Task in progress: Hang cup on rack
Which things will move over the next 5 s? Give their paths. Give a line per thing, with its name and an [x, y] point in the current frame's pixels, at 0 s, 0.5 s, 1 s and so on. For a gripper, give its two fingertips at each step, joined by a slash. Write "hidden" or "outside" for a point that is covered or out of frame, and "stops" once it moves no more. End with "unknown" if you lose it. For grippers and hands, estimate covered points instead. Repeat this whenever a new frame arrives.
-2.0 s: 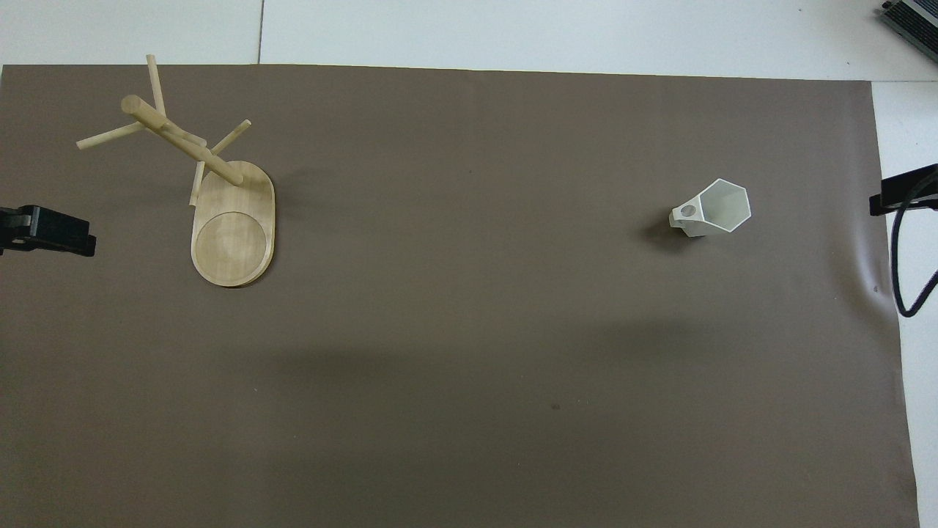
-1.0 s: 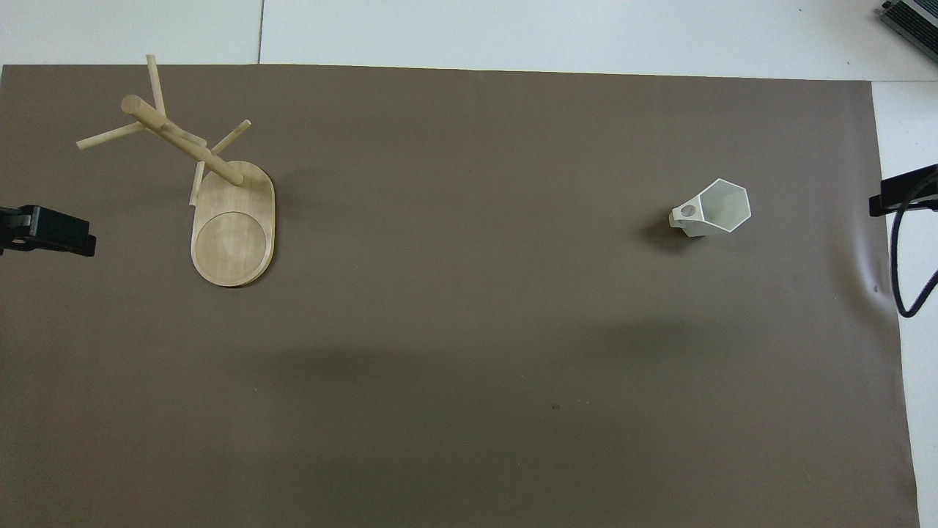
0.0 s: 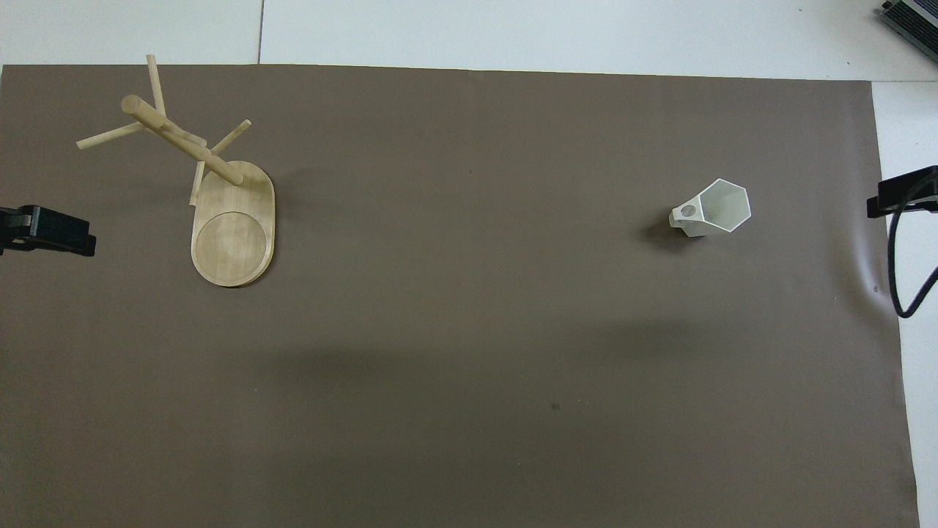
robot's right gripper: outside/[873, 209] outside/[873, 209] outside/[873, 209] outside/[868, 209] outside/[867, 209] outside/[867, 209] outside/[867, 209] outside/[867, 209] outside/[868, 209] outside/[874, 206] [920, 196]/[846, 191]

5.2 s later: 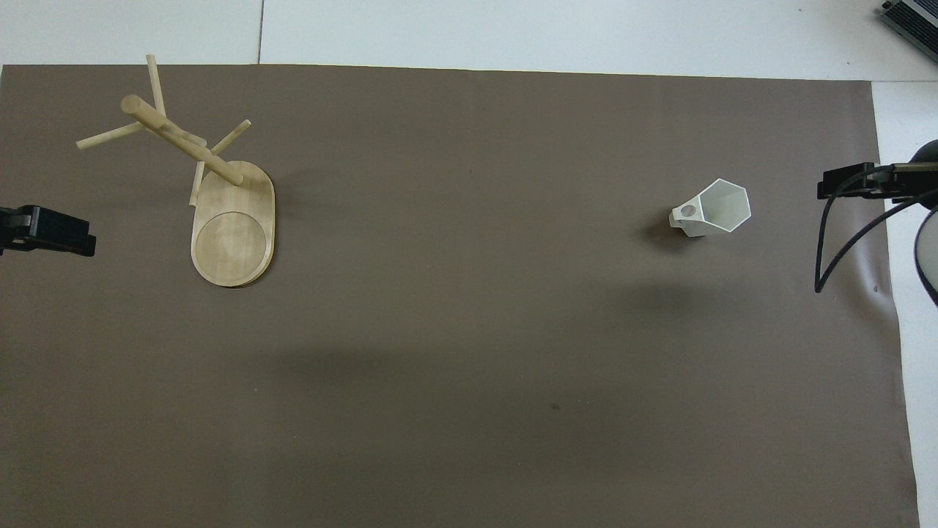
white hexagonal cup: [712, 210] [712, 210] [712, 210] [712, 210] [712, 210] [712, 210] [712, 210] [713, 207] [718, 200] [735, 188] [762, 183]
robot's right gripper: [898, 195]/[827, 191] [841, 190]/[779, 186] [790, 202]/[733, 198] [772, 212]/[719, 208] [773, 210]/[719, 206] [767, 213]/[718, 210] [752, 213]/[727, 212] [741, 212]/[737, 211] [744, 208]/[740, 208] [770, 190]/[766, 189] [804, 187]/[799, 187]

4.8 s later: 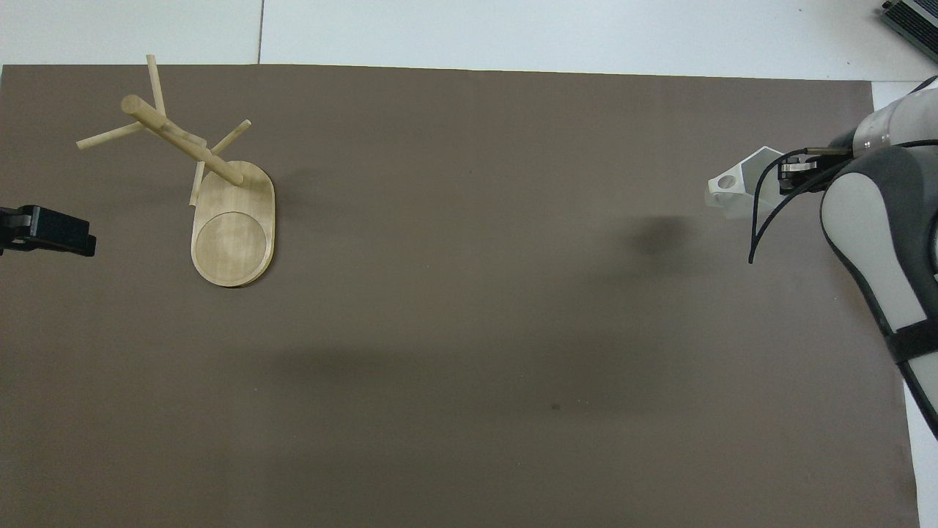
white hexagonal cup: [749, 183] [777, 183] [766, 183] [695, 181] [603, 183] [487, 183] [428, 173] [400, 171] [381, 176] stops
robot's left gripper: [96, 240]/[13, 239] [96, 240]/[13, 239] [106, 242]/[22, 244] [185, 242]/[112, 269] [242, 207]/[193, 262] [269, 158]/[253, 236] [284, 144]/[291, 223] [328, 140]/[336, 210] [351, 161]/[356, 231] [353, 172]/[355, 242] [352, 167]/[354, 239]
robot's right gripper: [785, 188]/[781, 188] [827, 190]/[822, 189] [817, 192]/[812, 192] [728, 184]/[725, 183] [630, 197]/[626, 195] [536, 199]/[532, 197] [472, 192]/[469, 190] [435, 193]/[431, 190] [424, 198]/[420, 196] stops

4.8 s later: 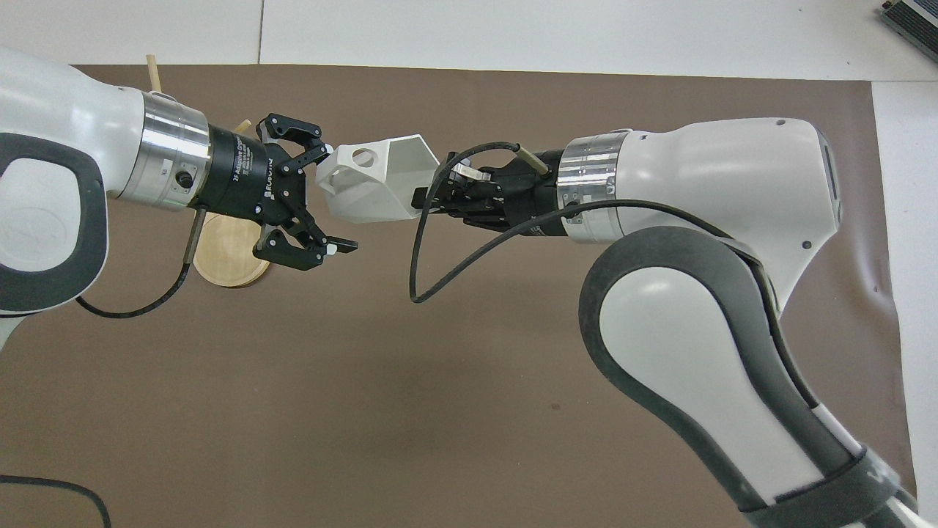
white hexagonal cup: [380, 180] [378, 182] [378, 182] [377, 182] [372, 184] [365, 183] [350, 180] [323, 185] [300, 189] [272, 183] [245, 172]
robot's left gripper: [353, 169]/[354, 240] [353, 166]/[355, 238] [358, 167]/[361, 229] [358, 170]/[362, 224] [354, 169]/[358, 223] [340, 171]/[348, 223] [313, 177]/[330, 222] [288, 190]/[312, 227] [270, 198]/[299, 229] [234, 191]/[265, 217] [221, 184]/[256, 207]
robot's right gripper: [422, 200]/[419, 198] [423, 201]/[419, 199] [423, 202]/[419, 200] [423, 202]/[420, 200] [430, 206]/[412, 194] [454, 215]/[404, 180] [490, 206]/[437, 180] [629, 191]/[576, 190] [756, 203]/[696, 211] [841, 218]/[774, 226] [876, 234]/[804, 241]

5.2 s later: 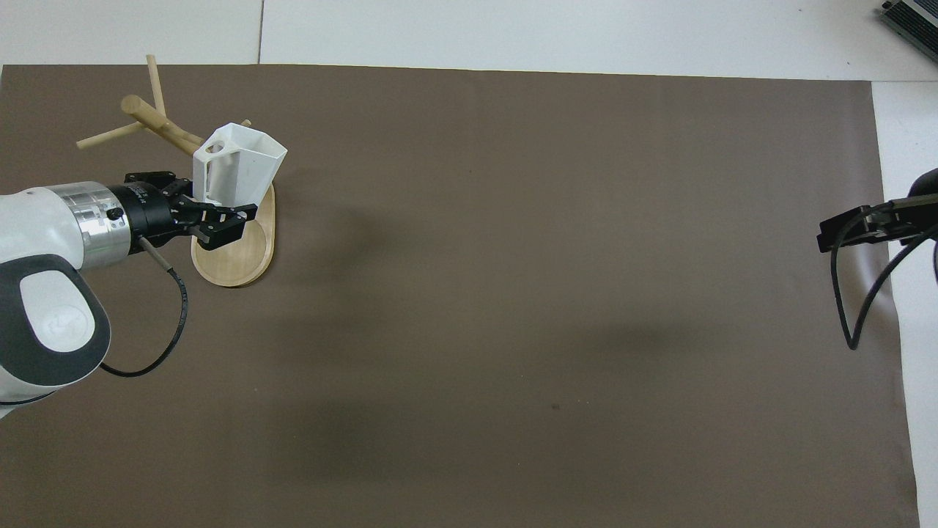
white hexagonal cup: [237, 167] [236, 165] [235, 163] [232, 160] [233, 158] [230, 154] [229, 153] [219, 145] [214, 145] [208, 145] [206, 147]
robot's left gripper: [221, 184]/[256, 206] [220, 180]/[256, 201] [218, 179]/[253, 197] [219, 180]/[255, 196] [220, 179]/[256, 194] [218, 176]/[255, 191] [217, 173]/[254, 184] [211, 167]/[247, 176] [205, 167]/[242, 176] stops
robot's right gripper: [890, 237]/[816, 243] [928, 241]/[850, 244] outside/[865, 240] outside/[861, 239] outside/[861, 240] [937, 239]/[857, 239] stops

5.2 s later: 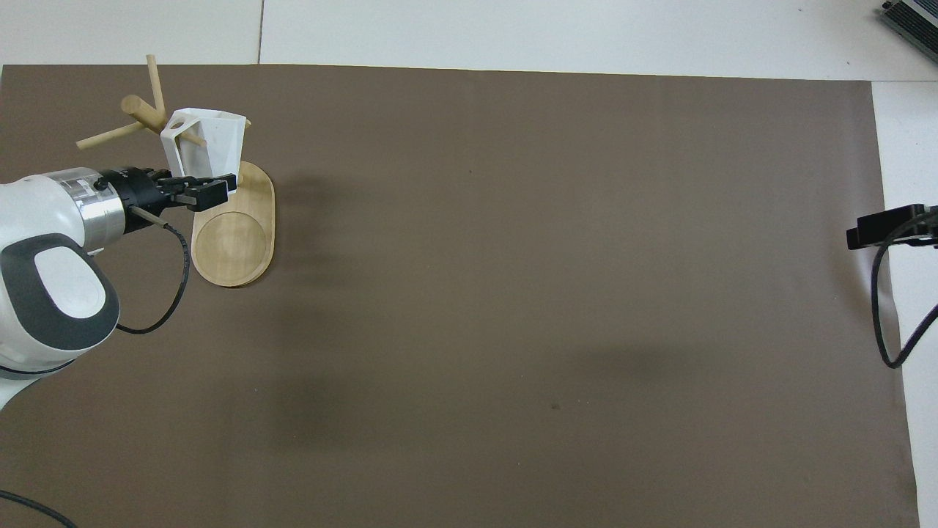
robot's left gripper: [200, 171]/[236, 177] [197, 170]/[234, 178] [182, 172]/[232, 182] [162, 167]/[213, 192] [165, 186]/[190, 246] [179, 207]/[161, 275] [183, 213]/[134, 264] [180, 235]/[109, 256] [126, 242]/[45, 249] [118, 249]/[35, 254] [115, 253]/[30, 255]

